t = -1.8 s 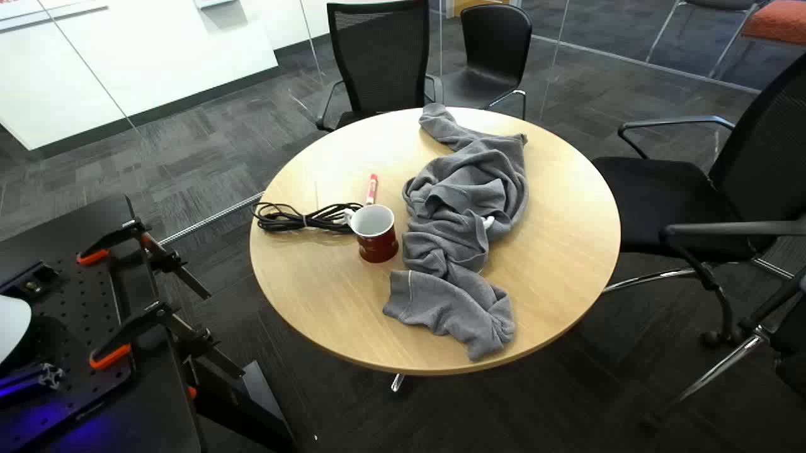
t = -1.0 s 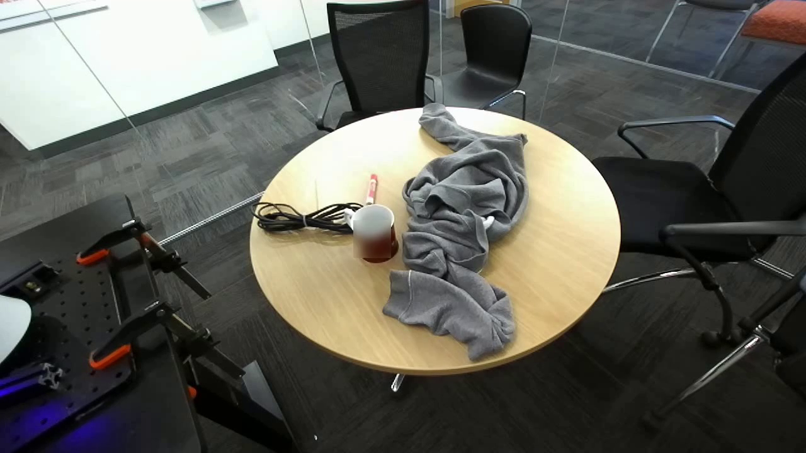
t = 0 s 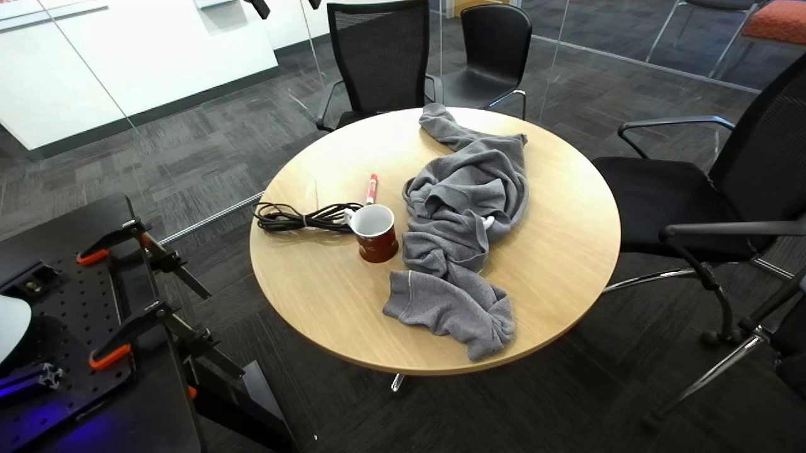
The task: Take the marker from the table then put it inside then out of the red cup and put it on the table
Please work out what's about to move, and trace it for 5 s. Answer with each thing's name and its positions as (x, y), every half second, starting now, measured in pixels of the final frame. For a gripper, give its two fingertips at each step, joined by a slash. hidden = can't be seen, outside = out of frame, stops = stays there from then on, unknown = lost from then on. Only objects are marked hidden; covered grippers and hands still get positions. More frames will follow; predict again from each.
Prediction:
gripper: (318, 4)/(271, 15) (345, 33)/(300, 42) (357, 70)/(315, 75) (360, 76)/(319, 80) (368, 89)/(328, 94) (377, 121)/(339, 122) (367, 152)/(332, 150) (370, 167)/(337, 166) (377, 176)/(345, 173) stops

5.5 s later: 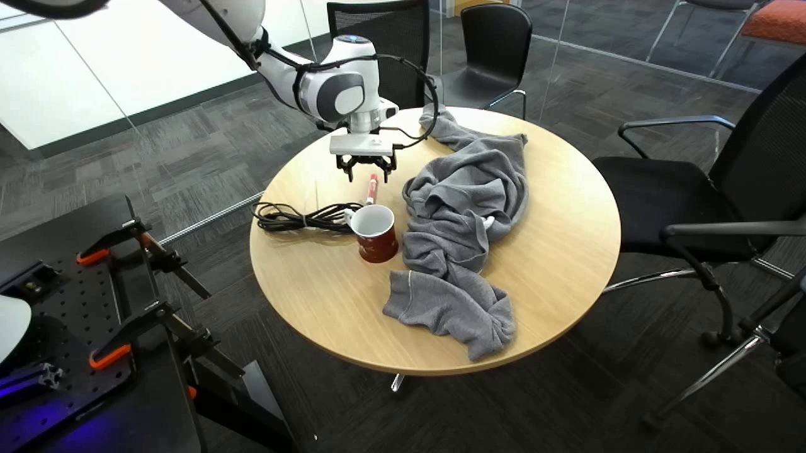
red and white marker: (371, 191) (371, 191) (371, 190) (369, 185) (369, 175) (352, 162) (336, 151) (322, 144) (321, 143) (338, 145) (353, 153)
gripper: (385, 181)/(353, 180) (384, 185)/(359, 185) (379, 189)/(369, 189) (374, 185)/(368, 184) (375, 176)/(369, 175) (361, 163)/(354, 162) (344, 151)/(337, 149) (328, 145)/(321, 142) (331, 144)/(324, 141) (346, 147)/(341, 143) (360, 156)/(358, 151)

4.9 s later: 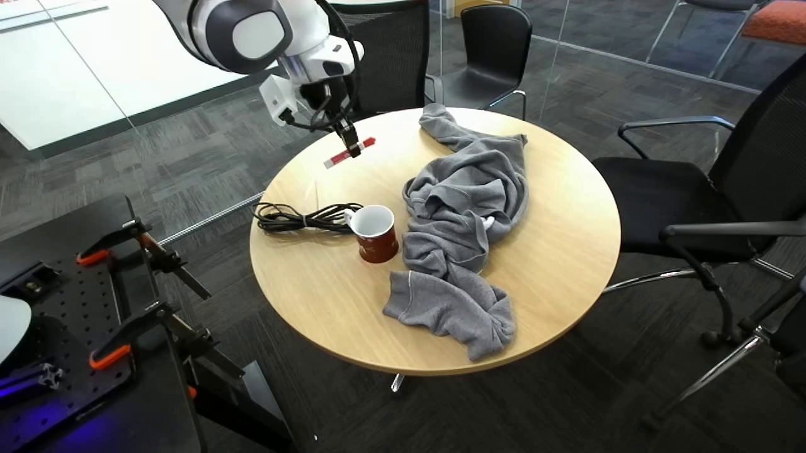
red and white marker: (350, 152) (362, 156) (367, 162) (372, 169) (377, 176) (374, 185) (373, 191) (373, 197) (376, 200) (364, 219) (365, 225)
gripper: (357, 154)/(354, 150) (368, 158)/(368, 154) (371, 163)/(371, 159) (377, 175)/(378, 170) (381, 178)/(384, 173) (378, 186)/(382, 181) (371, 197)/(377, 192) (374, 199)/(380, 195) (381, 201)/(386, 196) (378, 202)/(390, 192) (368, 199)/(394, 177)

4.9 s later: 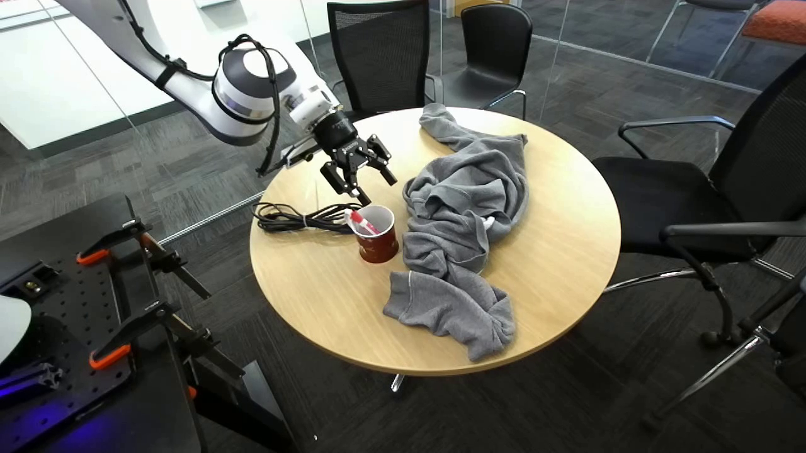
gripper: (371, 201)/(393, 182) (370, 188)/(397, 166) (382, 166)/(400, 142) (383, 150)/(390, 126) (368, 141)/(366, 116) (334, 152)/(329, 124) (322, 181)/(322, 149) (325, 198)/(330, 164) (329, 205)/(335, 172) (334, 211)/(342, 177) (339, 216)/(346, 188)

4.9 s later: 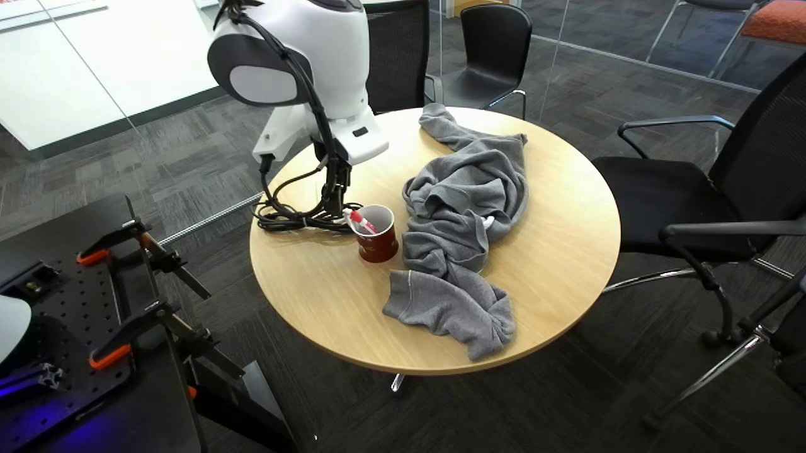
red and white marker: (365, 225) (365, 225) (365, 225) (366, 226) (366, 226) (366, 224) (366, 221) (365, 218) (353, 208) (348, 187) (352, 163)
gripper: (339, 215)/(345, 186) (343, 222)/(350, 194) (348, 224)/(354, 202) (352, 227)/(357, 206) (355, 226)/(359, 209) (357, 221)/(359, 214) (360, 219)/(361, 212) (354, 207)/(356, 200) (331, 197)/(332, 190) (323, 178)/(323, 171) (329, 156)/(328, 151)

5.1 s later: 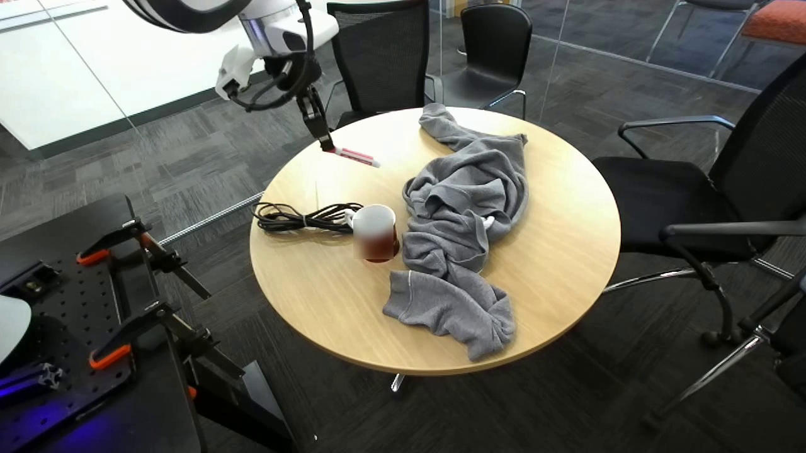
red and white marker: (354, 156) (351, 149) (347, 142) (346, 137) (350, 139) (360, 148) (367, 157) (371, 165) (370, 172) (370, 179) (369, 184)
gripper: (330, 149)/(329, 144) (328, 140)/(327, 136) (329, 139)/(326, 135) (326, 130)/(323, 128) (335, 137)/(331, 134) (346, 147)/(342, 145) (353, 157)/(349, 155) (358, 165)/(354, 163) (359, 172)/(355, 169) (362, 175)/(351, 168) (363, 170)/(346, 159)

